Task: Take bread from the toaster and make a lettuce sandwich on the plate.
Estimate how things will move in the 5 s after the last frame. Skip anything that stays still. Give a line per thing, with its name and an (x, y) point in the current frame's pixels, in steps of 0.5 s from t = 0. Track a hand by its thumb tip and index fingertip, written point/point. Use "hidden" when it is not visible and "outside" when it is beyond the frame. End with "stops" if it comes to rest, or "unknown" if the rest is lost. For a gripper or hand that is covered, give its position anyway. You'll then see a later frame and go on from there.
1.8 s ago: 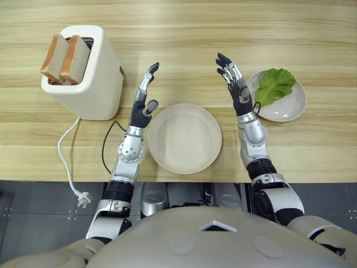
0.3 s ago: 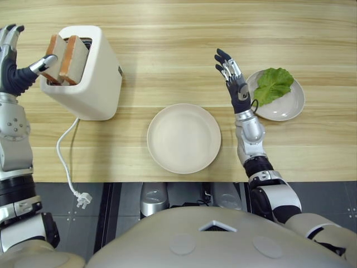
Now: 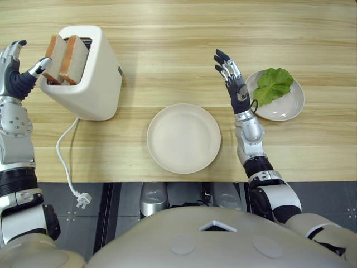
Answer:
slice of white bread: (57, 61) (57, 61) (57, 58) (103, 75) (148, 93) (175, 112) (190, 132) (190, 131) (190, 130) stops
slice of white bread: (75, 60) (75, 60) (71, 60) (71, 59) (71, 58) (70, 59) (68, 61) stops
green lettuce leaf: (273, 87) (273, 87) (273, 87) (273, 87) (273, 87) (271, 85) (268, 84) (270, 83) (272, 83) (258, 88) (220, 102)
large beige plate: (184, 138) (184, 138) (184, 138) (184, 138) (184, 138) (183, 138) (181, 136) (182, 134) (183, 132) (183, 131) (182, 129)
small glossy beige dish: (275, 95) (275, 95) (275, 95) (275, 95) (275, 95) (273, 94) (270, 92) (274, 90) (278, 89) stops
left robot hand: (51, 60)/(26, 42) (59, 65)/(36, 49) (59, 68)/(41, 42) (99, 80)/(86, 59) (139, 93)/(131, 76) (165, 108)/(160, 95) (181, 126)/(178, 114) (184, 124)/(182, 110) (186, 121)/(185, 106) (171, 106)/(162, 87) (130, 72)/(100, 43)
right robot hand: (242, 88)/(216, 50) (242, 88)/(216, 50) (242, 89)/(216, 50) (249, 93)/(239, 55) (256, 96)/(261, 60) (261, 99)/(272, 67) (264, 102)/(277, 75) (264, 96)/(272, 75) (264, 91)/(267, 75) (251, 94)/(250, 83) (218, 112)/(214, 103)

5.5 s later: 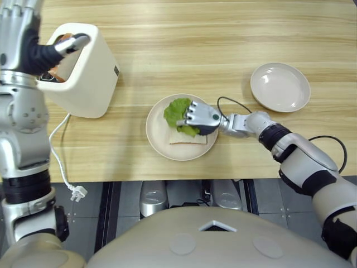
slice of white bread: (65, 58) (65, 58) (65, 58) (66, 57) (59, 38) (105, 33) (151, 58) (171, 92) (191, 125) (192, 126) (194, 123)
green lettuce leaf: (182, 116) (182, 127) (181, 136) (181, 136) (181, 136) (183, 134) (184, 133) (184, 133) (184, 133) (185, 134) (187, 131)
large beige plate: (181, 127) (181, 127) (181, 127) (181, 127) (181, 127) (183, 127) (184, 127) (184, 127) (184, 127) (185, 127) (188, 124)
left robot hand: (89, 38)/(38, 0) (84, 54)/(47, 25) (79, 67)/(52, 46) (78, 71)/(49, 51) (60, 45)/(39, 26) (90, 28)/(79, 11) (136, 48)/(129, 32) (161, 79)/(156, 68) (185, 111)/(182, 103) (174, 89)/(173, 78) (165, 71)/(166, 56)
right robot hand: (185, 129)/(177, 123) (190, 144)/(172, 124) (193, 154)/(167, 123) (193, 146)/(169, 111) (194, 145)/(171, 109) (211, 123)/(197, 66) (220, 123)/(207, 61) (216, 146)/(195, 98) (213, 169)/(183, 136) (211, 165)/(185, 135) (208, 153)/(188, 128)

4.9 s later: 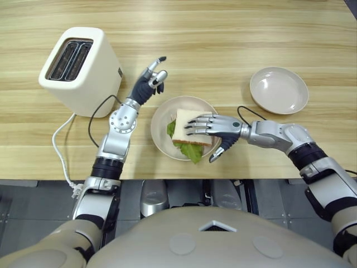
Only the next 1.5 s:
slice of white bread: (193, 128) (199, 110) stops
slice of white bread: (192, 127) (201, 106) (202, 105) (204, 104)
green lettuce leaf: (186, 135) (194, 114) stops
large beige plate: (186, 128) (194, 110) stops
left robot hand: (166, 73)/(166, 58) (161, 67)/(166, 49) (168, 110)/(173, 98) (175, 153)/(180, 147)
right robot hand: (210, 161)/(186, 134) (200, 118)/(196, 105) (206, 136)/(203, 128) (213, 154)/(210, 150)

